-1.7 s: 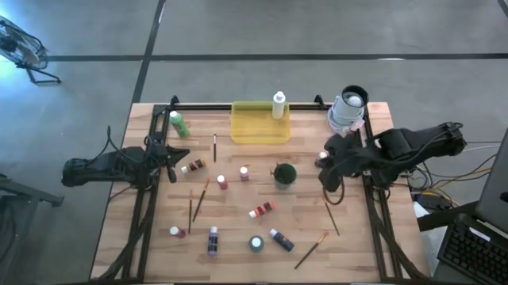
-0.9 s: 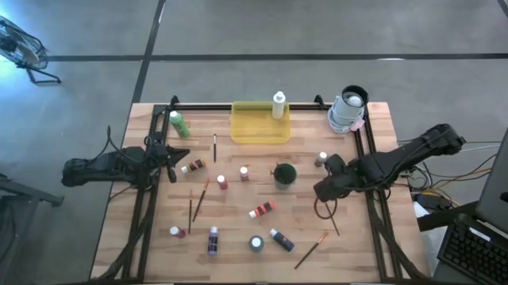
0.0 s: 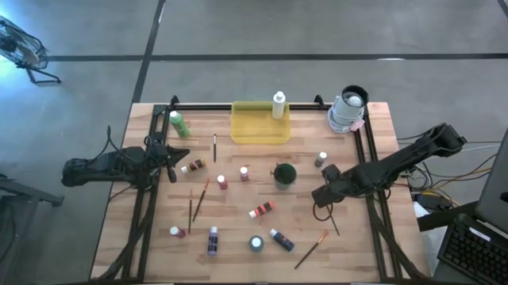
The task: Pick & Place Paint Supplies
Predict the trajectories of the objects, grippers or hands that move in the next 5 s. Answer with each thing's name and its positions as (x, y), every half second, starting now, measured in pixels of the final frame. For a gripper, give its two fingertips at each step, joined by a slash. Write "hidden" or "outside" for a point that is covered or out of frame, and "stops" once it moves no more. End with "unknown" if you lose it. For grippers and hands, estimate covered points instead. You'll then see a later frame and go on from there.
thin dark paintbrush: (331, 217) (331, 217) (331, 217) (331, 217) (332, 217) (335, 215) (329, 195) (318, 167) (308, 156) (295, 159) (286, 165)
robot's right gripper: (320, 194)/(327, 190) (318, 195)/(323, 192) (320, 194)/(323, 193) (319, 196)/(321, 195) (323, 198)/(323, 198) (323, 198)/(324, 198) (318, 173)/(318, 173) (313, 141)/(313, 141) (299, 135)/(299, 135) (288, 141)/(288, 141) (279, 148)/(279, 148)

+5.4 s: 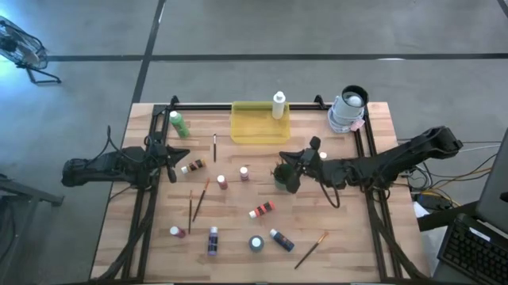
robot's right gripper: (279, 153)/(279, 153) (276, 160)/(276, 160) (275, 164)/(275, 164) (276, 164)/(276, 164) (275, 167)/(276, 164) (286, 143)/(291, 136) (307, 128)/(311, 120) (290, 140)/(292, 133) (285, 159)/(288, 151) (318, 172)/(319, 169) (348, 149)/(348, 148)

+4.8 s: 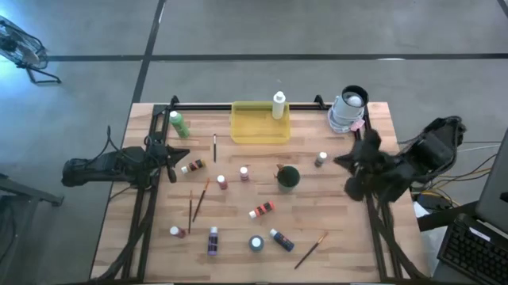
robot's left gripper: (190, 151)/(190, 152) (190, 151)/(190, 152) (190, 151)/(190, 152) (190, 151)/(190, 152) (190, 151)/(190, 152) (190, 151)/(190, 152) (191, 150)/(191, 152) (160, 121)/(159, 121) (188, 142)/(187, 143) (221, 172)/(220, 173) (231, 200)/(227, 206)
robot's right gripper: (335, 161)/(335, 160) (355, 140)/(355, 140) (366, 134)/(366, 134) stops

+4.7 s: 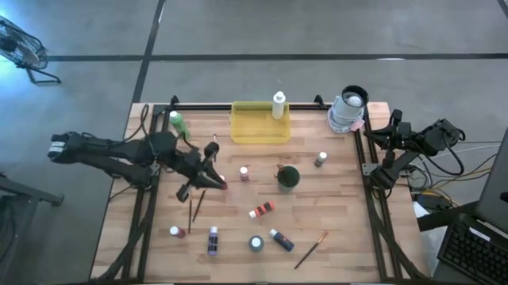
robot's left gripper: (227, 184)/(225, 187) (237, 203)/(231, 213) (239, 218)/(231, 230) (241, 218)/(234, 231) (241, 225)/(234, 238) (250, 232)/(242, 246) (256, 235)/(248, 249) (258, 232)/(251, 247) (263, 232)/(256, 247) (265, 237)/(257, 251) (263, 240)/(258, 250)

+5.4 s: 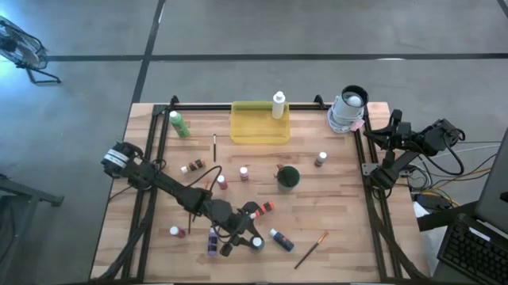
grey paint bottle with white cap: (256, 243) (257, 229) (257, 215) (264, 172) (264, 139) (262, 109) (260, 99) (259, 101) stops
robot's left gripper: (263, 242)/(259, 249) (262, 240)/(258, 247) (263, 208)/(261, 215) (268, 161)/(269, 169) (258, 106)/(262, 112) (259, 85)/(264, 90) (263, 85)/(268, 89) (257, 90)/(262, 93) (255, 92)/(260, 95) (259, 93)/(264, 96) (259, 93)/(263, 97)

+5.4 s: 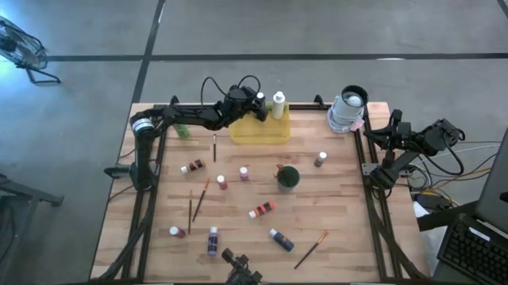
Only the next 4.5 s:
robot's left gripper: (258, 93)/(263, 97) (256, 93)/(262, 97) (256, 92)/(262, 97) (255, 91)/(264, 97) (250, 76)/(260, 85) (215, 73)/(227, 84) (173, 105)/(187, 110) (165, 121)/(180, 124) (165, 123)/(180, 126) (172, 133)/(185, 139)

